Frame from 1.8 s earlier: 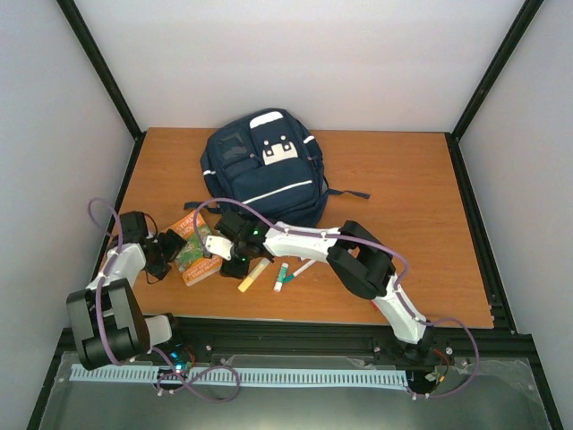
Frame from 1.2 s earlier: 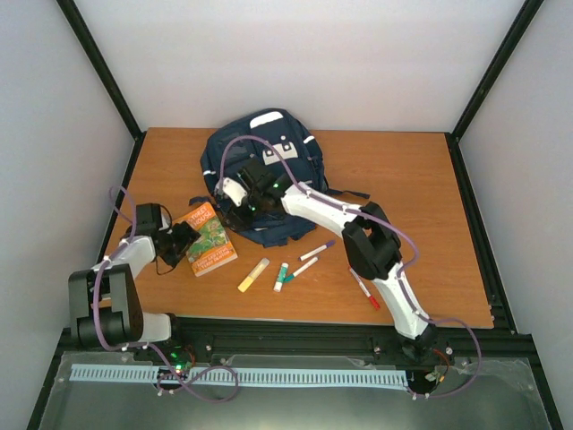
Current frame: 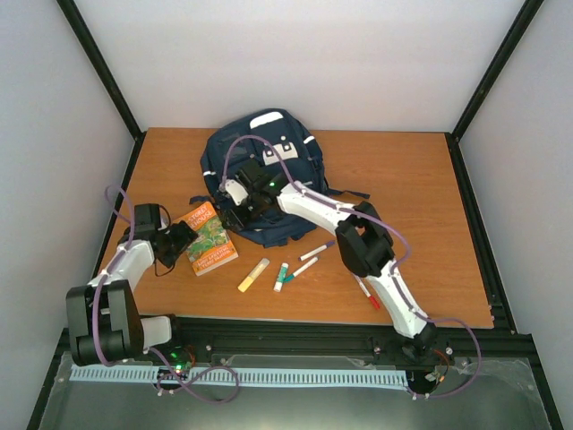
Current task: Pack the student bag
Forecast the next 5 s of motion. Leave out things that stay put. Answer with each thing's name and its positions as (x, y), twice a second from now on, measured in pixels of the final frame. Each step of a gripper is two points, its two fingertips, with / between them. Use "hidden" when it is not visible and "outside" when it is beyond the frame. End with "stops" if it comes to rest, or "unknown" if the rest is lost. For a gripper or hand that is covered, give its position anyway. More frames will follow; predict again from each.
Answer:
orange paperback book: (206, 239) (206, 239) (206, 239) (207, 239) (209, 235) (210, 230) (208, 227) (200, 213) (191, 196) (216, 186) (258, 174)
robot's left gripper: (180, 253)/(197, 234) (179, 252)/(197, 233) (180, 253)/(198, 235) (182, 256)/(199, 238) (186, 245)/(200, 226) (190, 229)/(200, 212) (196, 236)/(203, 223) (198, 233)/(200, 229) (181, 201)/(185, 197) (206, 196)/(210, 193) (262, 189)/(265, 187)
robot's right gripper: (223, 228)/(232, 221) (230, 254)/(238, 246) (217, 242)/(228, 235) (222, 234)/(226, 232) (224, 232)/(226, 231) (226, 229)/(227, 228) (225, 229)/(227, 229) (225, 229)/(226, 229) (232, 230)/(240, 227) (303, 188)/(315, 182) (335, 208)/(349, 201)

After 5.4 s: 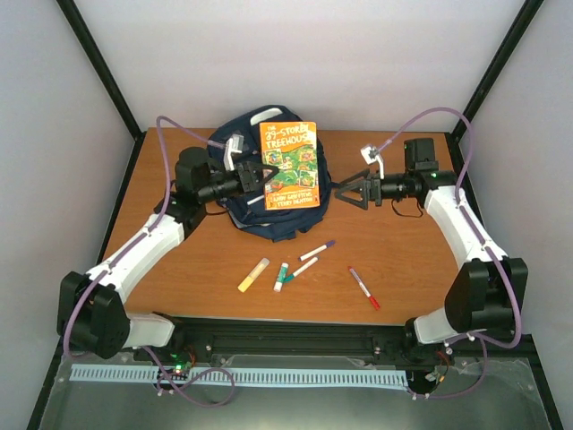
orange paperback book: (290, 166) (301, 167) (312, 169) (319, 170) (324, 172) (340, 176) (362, 181) (368, 183) (368, 183) (351, 194) (312, 219)
robot's left gripper: (276, 172)/(278, 171) (292, 178)/(293, 177) (300, 173)/(301, 173) (300, 179)/(302, 178) (299, 181)/(303, 180) (270, 200)/(286, 201) (287, 199)/(304, 210) (291, 203)/(304, 214) (296, 208)/(297, 208) (290, 180)/(291, 180) (278, 176)/(279, 176)
robot's right gripper: (336, 194)/(341, 185) (328, 180)/(330, 172) (325, 183)/(322, 176) (332, 189)/(328, 185) (330, 189)/(331, 189) (364, 192)/(368, 192) (373, 192)/(376, 192) (372, 192)/(376, 192) (373, 192)/(376, 192) (364, 195)/(367, 196) (320, 226)/(322, 227)

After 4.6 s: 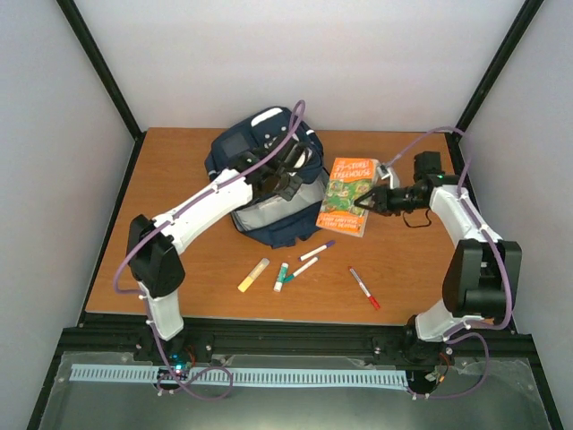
orange paperback book: (347, 197) (303, 225) (290, 215) (283, 205) (283, 203) (284, 203) (284, 203) (284, 203) (281, 201) (276, 195) (271, 190)
robot's left gripper: (287, 180)/(288, 180) (278, 176)/(278, 176) (271, 170)/(272, 170) stops
robot's right gripper: (355, 203)/(358, 205) (313, 229)/(315, 230) (299, 221)/(301, 222) (291, 205)/(293, 207) (290, 206)/(298, 209) (301, 207)/(313, 205) (306, 241)/(316, 226) (303, 237)/(311, 221) (305, 231)/(311, 217) (303, 222)/(310, 208) (299, 205)/(306, 193)

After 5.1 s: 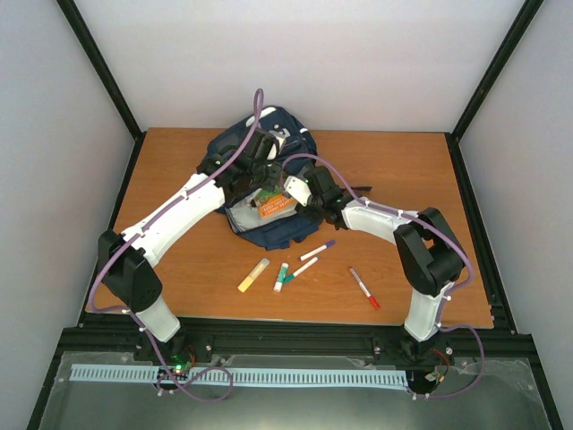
orange paperback book: (269, 189) (269, 188) (267, 186) (266, 177) (266, 171) hidden hidden hidden hidden hidden hidden
navy blue backpack: (264, 177) (264, 177) (265, 177) (265, 177) (265, 177) (266, 177) (271, 177) stops
robot's left gripper: (270, 168)/(270, 169) (268, 168)/(269, 168) (268, 167)/(269, 168) (268, 167)/(269, 167) (268, 167)/(269, 167) (279, 177)/(282, 177) (324, 191)/(326, 192) (291, 179)/(322, 192) (232, 210)/(263, 213) (236, 220)/(262, 223) (235, 220)/(251, 223)
robot's right gripper: (298, 205)/(305, 192) (303, 219)/(307, 207) (292, 214)/(293, 211) (286, 205)/(286, 204) (286, 201)/(286, 200) (306, 238)/(309, 221) (338, 235)/(346, 213) (339, 201)/(358, 169) (310, 216)/(324, 202) (303, 226)/(315, 213) (303, 226)/(315, 214)

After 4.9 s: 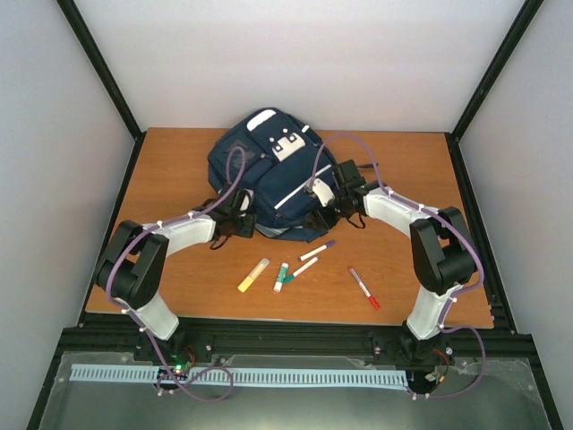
navy blue backpack: (275, 176) (275, 176) (275, 176) (275, 176) (276, 177) (279, 178) (284, 180) stops
robot's left gripper: (237, 221)/(253, 225) (246, 223)/(257, 225) (251, 229)/(251, 229) (266, 238)/(266, 238) (284, 241)/(284, 241) (302, 241)/(303, 241) (325, 245)/(326, 245) (314, 238)/(338, 248) (286, 218)/(315, 230) (274, 176)/(307, 182) (264, 193)/(286, 205)
robot's right gripper: (303, 226)/(315, 214) (303, 226)/(316, 214) (304, 227)/(316, 214) (304, 228)/(316, 217) (305, 228)/(317, 219) (314, 221)/(326, 213) (326, 217)/(340, 210) (327, 210)/(343, 201) (338, 209)/(354, 192) (344, 246)/(356, 228) (336, 246)/(344, 236)

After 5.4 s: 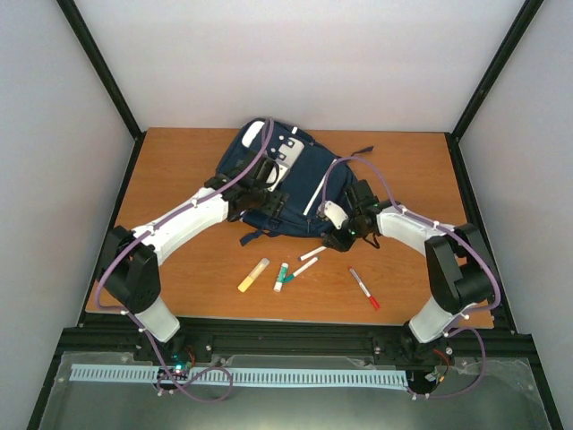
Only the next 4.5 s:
robot's left gripper: (264, 191)/(284, 202) (266, 191)/(286, 202) (265, 191)/(286, 202) (266, 205)/(288, 205) (285, 236)/(299, 225) (299, 236)/(306, 230) (292, 228)/(294, 227) (272, 239)/(285, 231) (302, 239)/(314, 232) (300, 248)/(315, 238)
robot's right gripper: (324, 244)/(330, 236) (324, 240)/(330, 235) (328, 237)/(328, 237) (329, 235)/(330, 234) (328, 236)/(329, 236) (328, 238)/(328, 237) (338, 236)/(338, 236) (354, 231)/(354, 231) (333, 246)/(333, 246) (334, 249)/(335, 248)

